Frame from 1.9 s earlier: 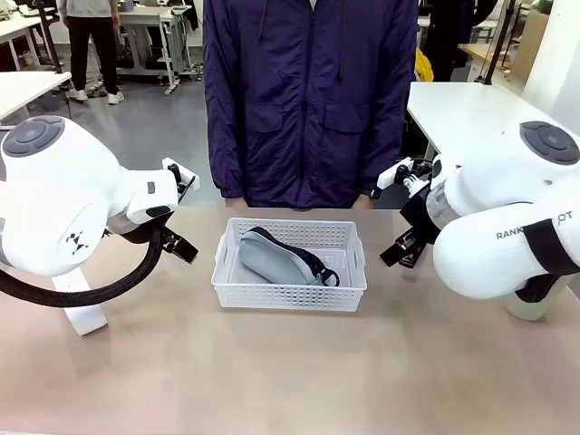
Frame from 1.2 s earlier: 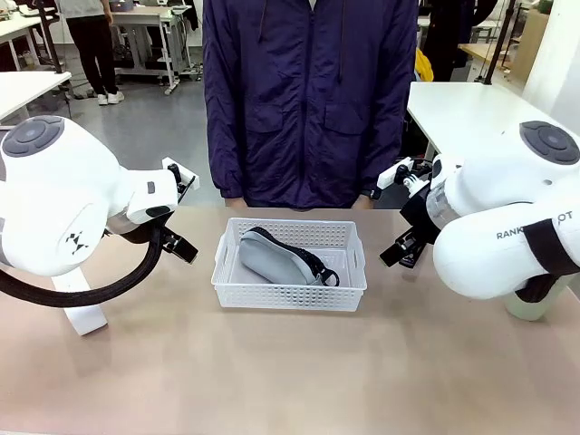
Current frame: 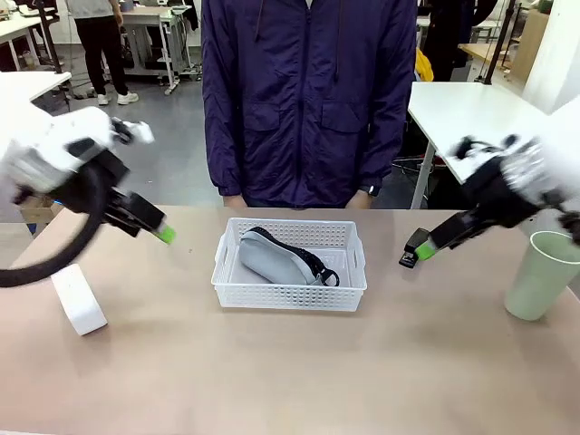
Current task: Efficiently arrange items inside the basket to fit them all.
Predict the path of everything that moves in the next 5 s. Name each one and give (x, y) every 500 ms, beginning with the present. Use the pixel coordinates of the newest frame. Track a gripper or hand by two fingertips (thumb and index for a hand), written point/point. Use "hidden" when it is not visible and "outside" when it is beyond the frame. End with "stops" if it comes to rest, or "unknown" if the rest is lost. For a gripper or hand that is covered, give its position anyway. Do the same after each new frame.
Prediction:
grey zippered pencil pouch: (283, 259) (283, 259) (296, 240) (324, 255) (329, 258) stops
hand on the left: (246, 217)/(237, 229) (264, 192)/(259, 205) (280, 199)/(275, 214) (315, 208)/(309, 225) (297, 183)/(292, 191) (245, 206)/(238, 217) (219, 219)/(212, 232) (223, 222)/(216, 235) (229, 219)/(222, 232) (239, 215)/(232, 228) (254, 212)/(246, 224)
hand on the right: (344, 215)/(350, 227) (311, 200)/(319, 206) (285, 213)/(304, 216) (316, 242)/(331, 247) (322, 198)/(330, 206) (344, 208)/(349, 220) (328, 213)/(333, 226) (336, 216)/(342, 229) (332, 216)/(337, 229) (341, 215)/(346, 228) (358, 217)/(364, 230)
robot's left gripper: (169, 238)/(139, 232) outside outside outside outside outside outside (41, 282)/outside (54, 265)/(9, 272) (57, 271)/(12, 276) (82, 284)/(28, 290)
robot's right gripper: (450, 248)/(423, 254) outside outside outside outside stops

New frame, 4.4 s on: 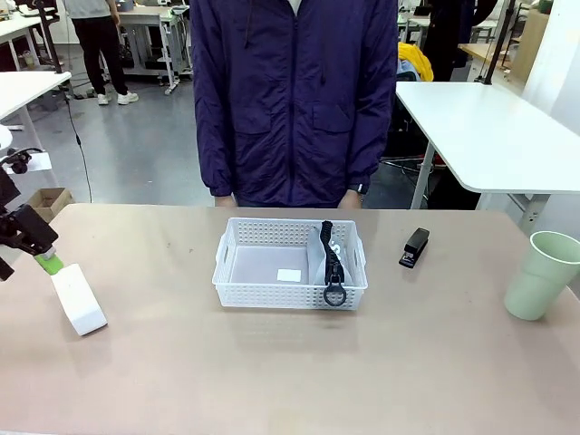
hand on the left: (237, 216)/(229, 228) (251, 212)/(244, 225) (250, 213)/(243, 226) (244, 215)/(237, 228) stops
hand on the right: (337, 215)/(343, 227) (355, 217)/(360, 229) (356, 218)/(362, 231) (351, 218)/(356, 231) (349, 217)/(355, 230) stops
robot's left gripper: (56, 271)/(11, 276) (76, 284)/(24, 289) (88, 287)/(32, 294) (97, 286)/(44, 294) (103, 287)/(50, 299) (92, 288)/(35, 309) (97, 272)/(43, 292) (103, 282)/(53, 305) (106, 294)/(58, 317) (93, 306)/(78, 313) (91, 308)/(80, 313)

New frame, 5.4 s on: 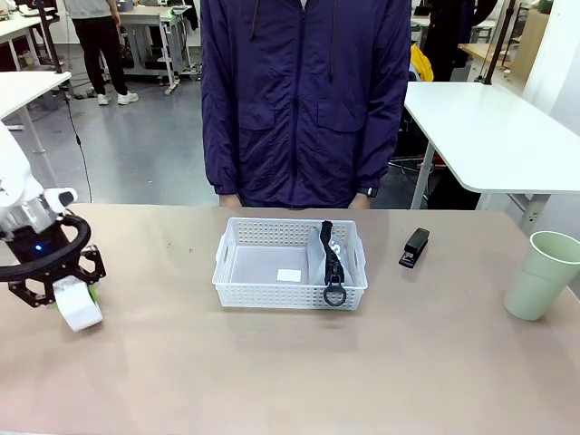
white digital clock: (74, 295) (57, 275) (39, 255) (24, 237) (29, 225) (95, 192) (214, 178) (242, 209) (241, 211) (263, 226) (275, 239)
robot's left gripper: (95, 299)/(68, 311) (51, 239)/(24, 248) (23, 247)/(17, 239) (26, 257)/(24, 246) (23, 254)/(20, 243) (112, 205)/(102, 194) (224, 200)/(216, 186) (242, 226)/(237, 214) (243, 228)/(238, 215) (265, 244)/(260, 232) (276, 255)/(269, 243)

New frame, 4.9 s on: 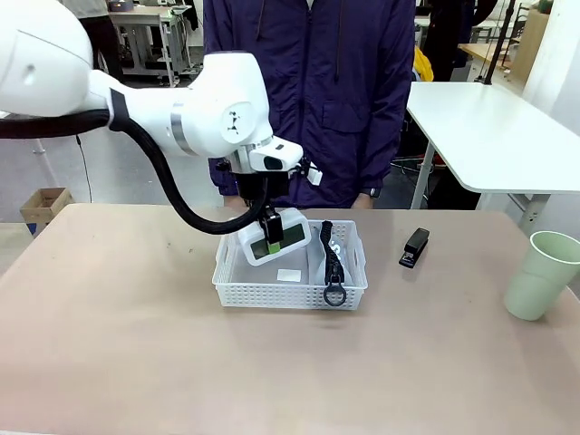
white digital clock: (275, 237) (275, 250) (273, 253) (271, 256) (271, 257) (271, 257) (271, 257) (272, 258) (271, 265) (269, 278) (269, 284)
hand on the left: (246, 217)/(238, 229) (246, 216)/(238, 228) (245, 215)/(238, 228) (245, 215)/(238, 228) (252, 202)/(246, 216) (264, 181)/(261, 196) (275, 160)/(275, 177) (268, 210)/(252, 231) (268, 230)/(239, 256) (266, 228)/(236, 256) (264, 217)/(237, 243)
hand on the right: (350, 217)/(355, 230) (350, 217)/(355, 229) (349, 216)/(354, 229) (348, 216)/(353, 229) (333, 201)/(335, 214) (309, 176)/(306, 191) (285, 150)/(276, 168) (291, 195)/(297, 222) (290, 217)/(303, 253) (289, 223)/(302, 262) (290, 213)/(302, 249)
robot's left gripper: (275, 251)/(268, 240) (277, 264)/(270, 253) (269, 273)/(263, 260) (270, 273)/(262, 256) (271, 263)/(259, 240) (221, 232)/(211, 212) (217, 231)/(207, 211) (213, 229)/(203, 210) (196, 217)/(185, 203) (90, 202)/(81, 214) (42, 235)/(45, 263)

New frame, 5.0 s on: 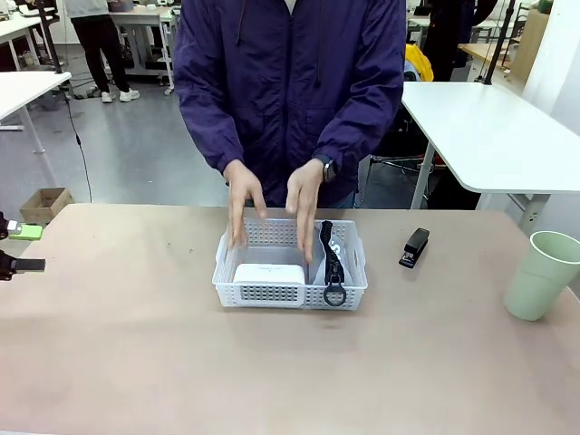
hand on the left: (264, 217)/(237, 243) (246, 185)/(250, 204) (218, 215)/(211, 229) (219, 216)/(211, 230) (222, 219)/(214, 233) (234, 218)/(227, 231) (242, 217)/(235, 230) (245, 217)/(237, 229) stops
hand on the right: (290, 213)/(302, 249) (303, 179)/(298, 191) (328, 209)/(335, 223) (329, 209)/(337, 222) (336, 207)/(344, 220) (344, 211)/(351, 224) (349, 213)/(356, 227) (350, 214)/(357, 227) (352, 215)/(359, 228) (355, 217)/(361, 229) (357, 218)/(363, 231)
robot's left gripper: (42, 235)/(45, 263) (40, 225)/(41, 250) stops
robot's right gripper: outside outside outside outside outside (511, 198)/(468, 187) (482, 231)/(438, 228) (493, 237)/(444, 231) (450, 247)/(406, 243) (437, 246)/(398, 242) (438, 249)/(399, 239)

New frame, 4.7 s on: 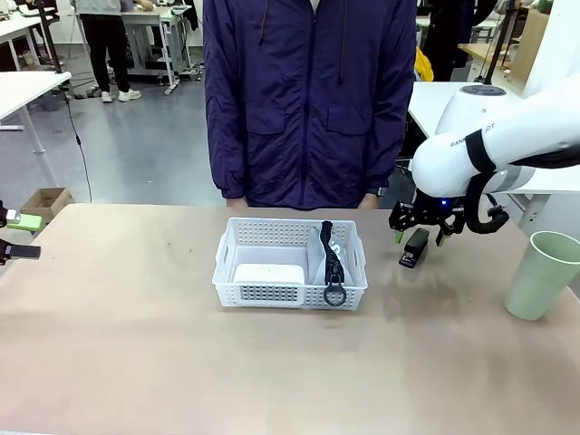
black stapler: (414, 248) (414, 248) (414, 248) (414, 248) (414, 248) (413, 248) (418, 238) (424, 226) (433, 225) (433, 235) (431, 239)
robot's right gripper: (437, 245)/(398, 241) (441, 251)/(403, 236) (435, 251)/(398, 235) (430, 259)/(395, 244) (426, 260)/(398, 249) (415, 259)/(407, 256) (418, 258)/(404, 253) (421, 253)/(407, 248) (443, 228)/(427, 229) (433, 245)/(425, 253) (438, 246)/(427, 253)

